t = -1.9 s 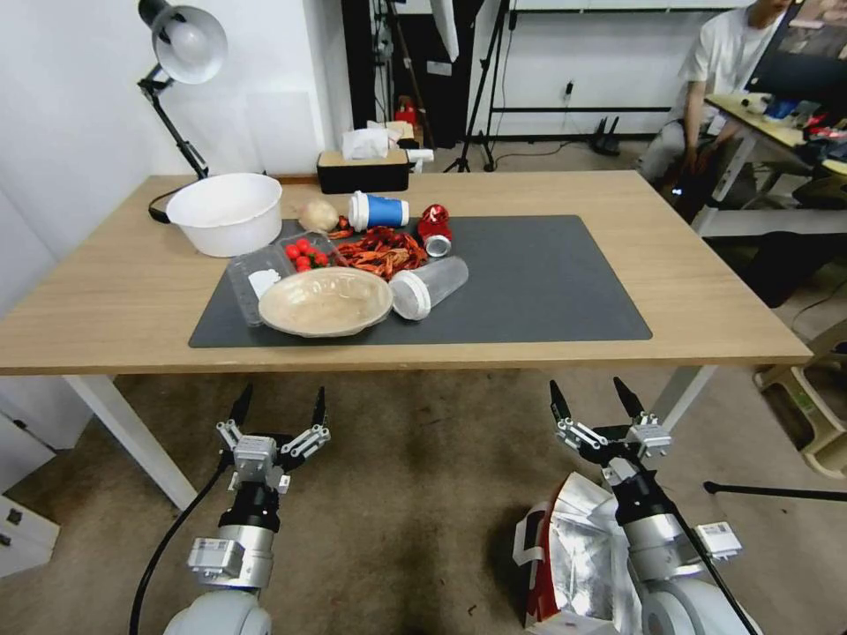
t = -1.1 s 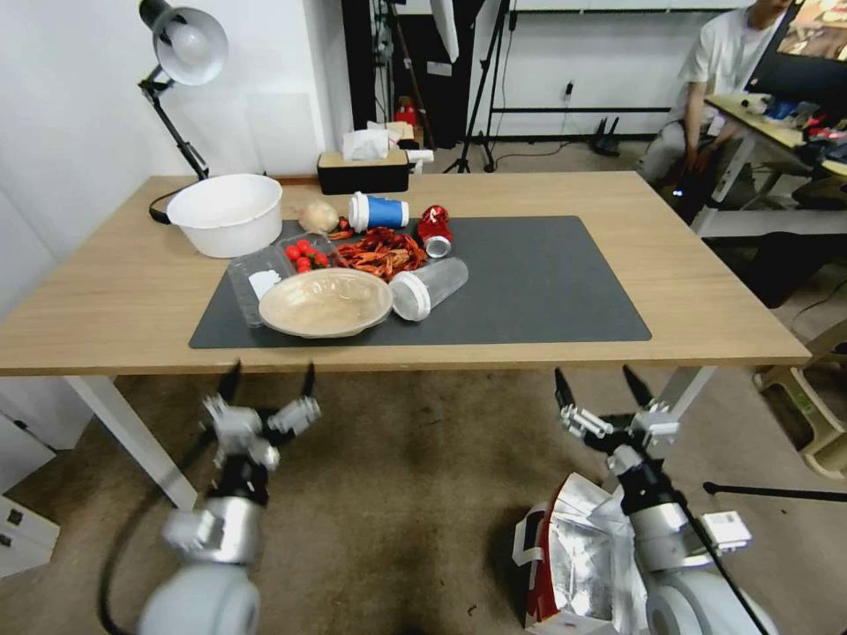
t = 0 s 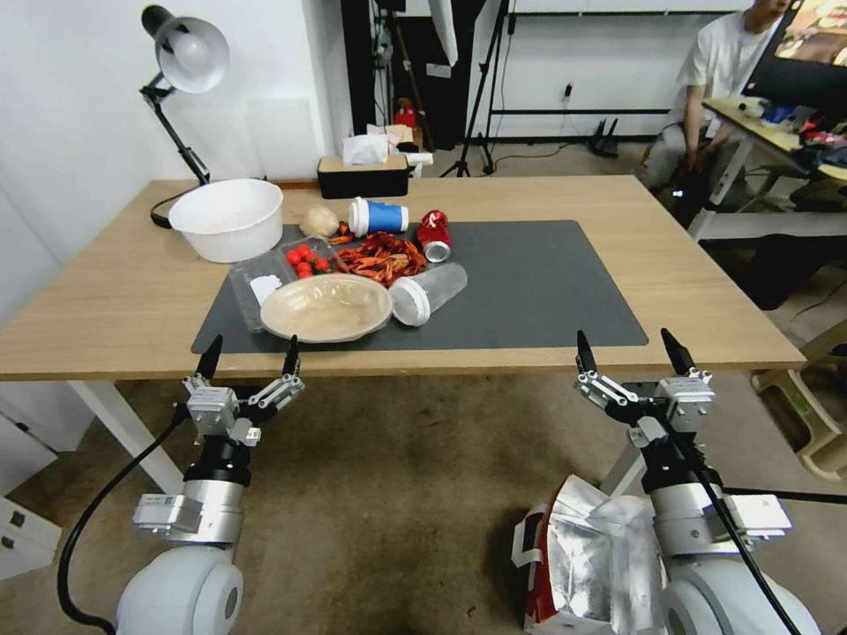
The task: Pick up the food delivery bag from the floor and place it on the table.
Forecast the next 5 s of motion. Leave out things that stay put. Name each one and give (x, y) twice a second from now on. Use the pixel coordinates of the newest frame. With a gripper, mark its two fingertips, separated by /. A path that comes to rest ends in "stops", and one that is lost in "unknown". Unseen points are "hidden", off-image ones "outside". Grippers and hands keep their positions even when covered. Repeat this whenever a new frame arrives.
red and white food delivery bag: (588, 566) (590, 562) (593, 560) (598, 557) (602, 555) (606, 553) (609, 551) (613, 548) (617, 546) (622, 543) (628, 540)

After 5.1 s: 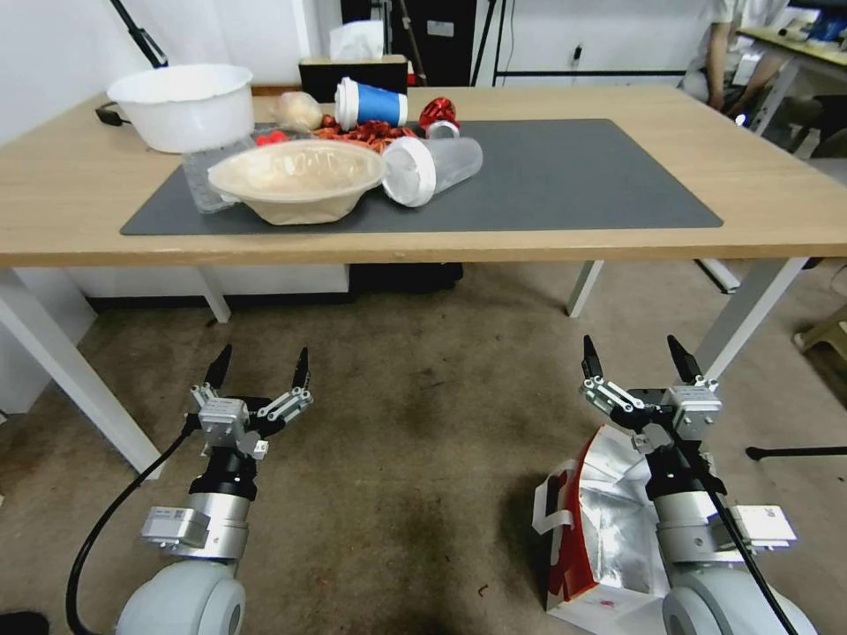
red and white food delivery bag: (629, 540) (634, 538) (639, 537) (644, 534) (649, 533) stops
robot's left gripper: (233, 346)/(306, 349) (235, 346)/(307, 350) (235, 347)/(308, 350) (236, 347)/(309, 351) (236, 348)/(309, 351) (238, 348)/(310, 351) (236, 347)/(309, 351) (238, 354)/(308, 357) (243, 363)/(310, 365) stops
robot's right gripper: (670, 338)/(589, 338) (669, 339)/(588, 339) (669, 339)/(588, 339) (670, 339)/(589, 339) (670, 340)/(589, 340) (671, 341)/(591, 340) (702, 338)/(619, 341) (771, 361)/(682, 363) (821, 405)/(730, 400) (819, 436)/(736, 423) (797, 452)/(722, 436)

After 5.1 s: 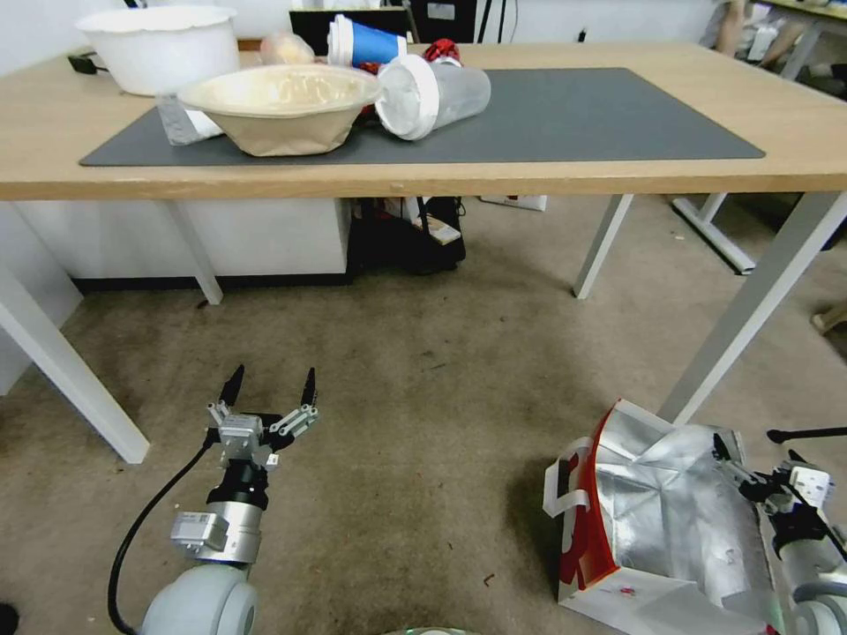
red and white food delivery bag: (654, 530) (654, 530) (654, 530) (655, 530) (632, 517) (609, 504) (583, 487) (560, 470) (545, 466) (525, 468) (503, 486)
robot's left gripper: (246, 366)/(314, 369) (246, 366)/(314, 369) (246, 367)/(314, 370) (246, 368)/(314, 371) (243, 367)/(312, 370) (238, 366)/(307, 368) (236, 366)/(306, 367) (228, 358)/(299, 358) (220, 352)/(291, 349) (211, 345)/(285, 342) (211, 344)/(286, 341)
robot's right gripper: (793, 452)/(719, 436) (771, 454)/(712, 439) (746, 450)/(725, 444) (735, 447)/(734, 447) (717, 413)/(717, 412) (680, 397)/(680, 396) (628, 354)/(628, 354) (595, 314)/(595, 314) (588, 301)/(587, 301) (572, 306)/(572, 306) (588, 325)/(588, 325)

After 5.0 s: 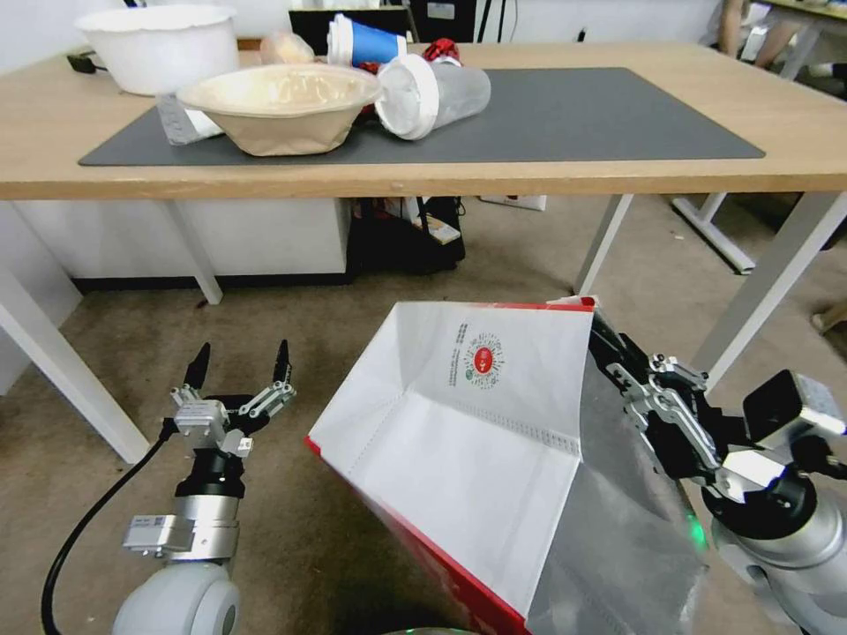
red and white food delivery bag: (503, 486) (508, 479) (520, 471) (527, 472) (538, 474) (548, 477) (555, 480) (551, 487) (559, 500) stops
robot's right gripper: (588, 325)/(588, 325) (606, 333)/(606, 333) (621, 337)/(621, 337) (633, 334)/(633, 335) (670, 322)/(670, 323) (666, 326)/(666, 326) (676, 322)/(676, 322) (682, 323)/(682, 323) (691, 332)/(691, 332) (697, 336)/(697, 337) (689, 340)/(689, 341)

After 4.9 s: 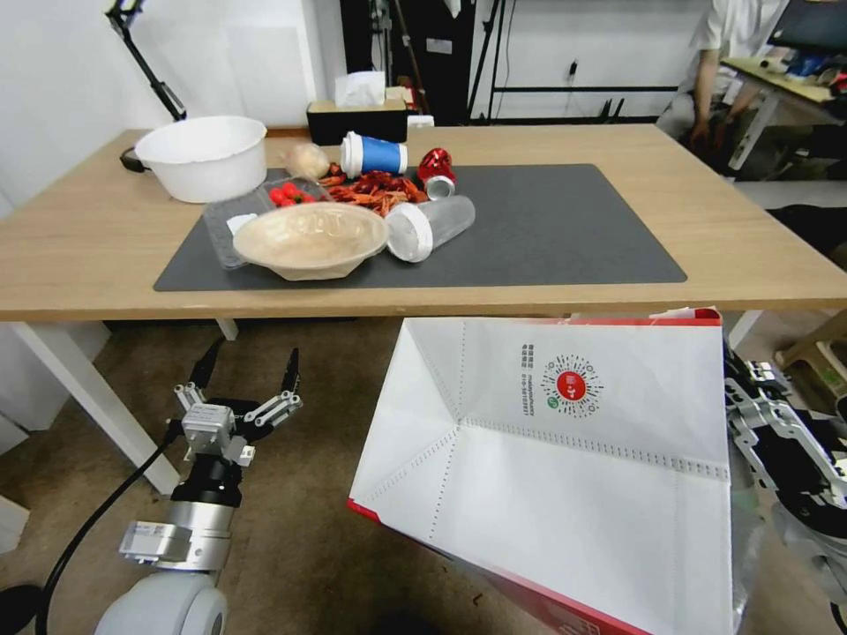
red and white food delivery bag: (557, 500) (552, 509) (548, 510) (545, 511) (544, 508) (543, 504) (543, 500) (537, 496) (537, 476) (559, 391) (592, 307)
robot's left gripper: (220, 343)/(297, 350) (224, 345)/(299, 352) (228, 347)/(302, 354) (230, 346)/(304, 353) (231, 346)/(305, 353) (232, 347)/(305, 353) (233, 347)/(306, 354) (230, 345)/(303, 350) (227, 345)/(301, 350) (229, 347)/(304, 353) (235, 352)/(309, 358)
robot's right gripper: (694, 338)/(695, 338) (683, 344)/(683, 344) (676, 346)/(676, 346) (673, 349)/(673, 349) (670, 348)/(670, 349) (665, 346)/(665, 346) (665, 344)/(665, 344) (659, 348)/(659, 348) (675, 312)/(676, 312) (717, 227)/(717, 227) (769, 100)/(769, 100)

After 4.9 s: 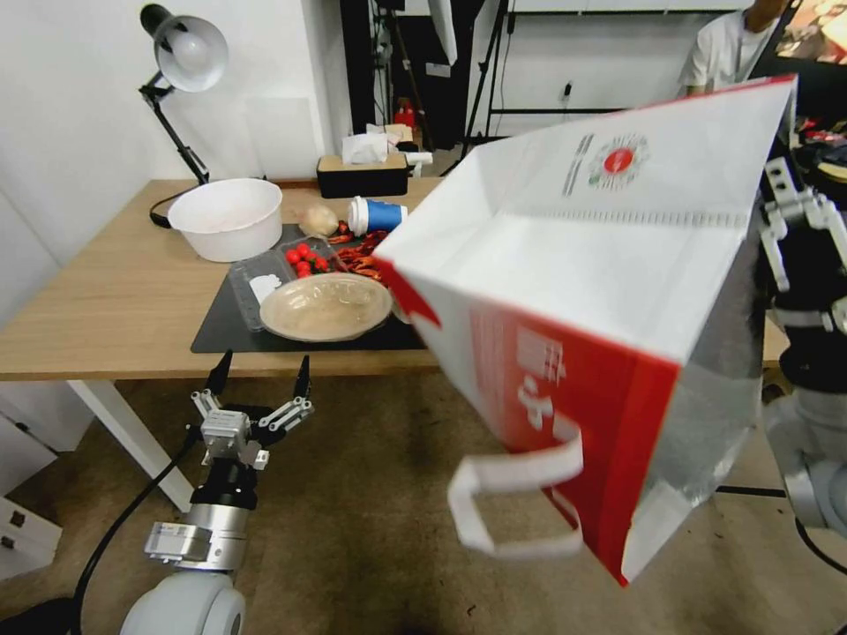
red and white food delivery bag: (585, 314) (618, 279) (644, 250) (643, 241) (638, 228) (618, 206) (591, 201) (579, 201) stops
robot's right gripper: (761, 120)/(761, 120) (795, 53)/(795, 53) (817, 58)/(818, 58) (800, 93)/(800, 93) (788, 100)/(787, 89) (796, 106)/(791, 66) (789, 125)/(781, 79) (779, 145)/(760, 113) (725, 218)/(664, 223) (678, 296)/(614, 301) (662, 357)/(597, 354)

